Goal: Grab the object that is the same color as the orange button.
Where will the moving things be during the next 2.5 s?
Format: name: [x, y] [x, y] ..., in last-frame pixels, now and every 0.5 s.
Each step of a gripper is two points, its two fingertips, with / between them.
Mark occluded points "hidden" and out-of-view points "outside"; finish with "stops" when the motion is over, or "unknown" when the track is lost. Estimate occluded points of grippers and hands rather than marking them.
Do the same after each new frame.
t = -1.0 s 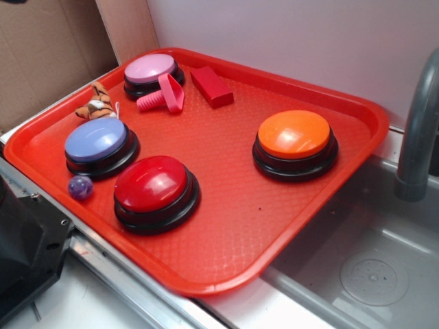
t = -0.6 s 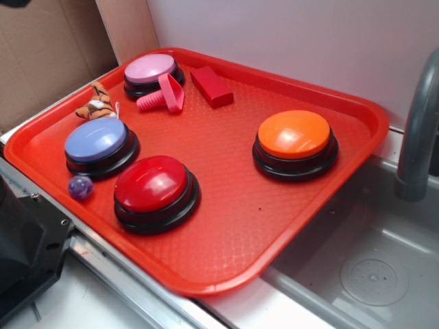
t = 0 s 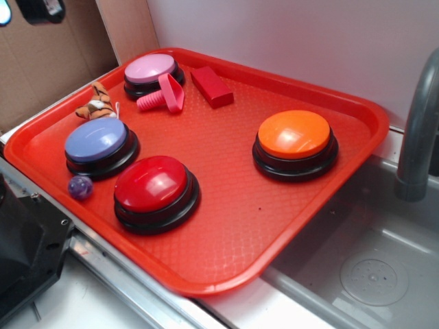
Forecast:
orange tiger plush toy: [98, 107] [98, 107] [97, 108] [96, 108] [93, 94] [91, 79]
robot's right gripper: [12, 28]/[55, 26] [42, 71]/[89, 66] [72, 111]/[116, 103] [86, 126]/[126, 115] [88, 123]/[117, 116] [94, 87]/[124, 85]

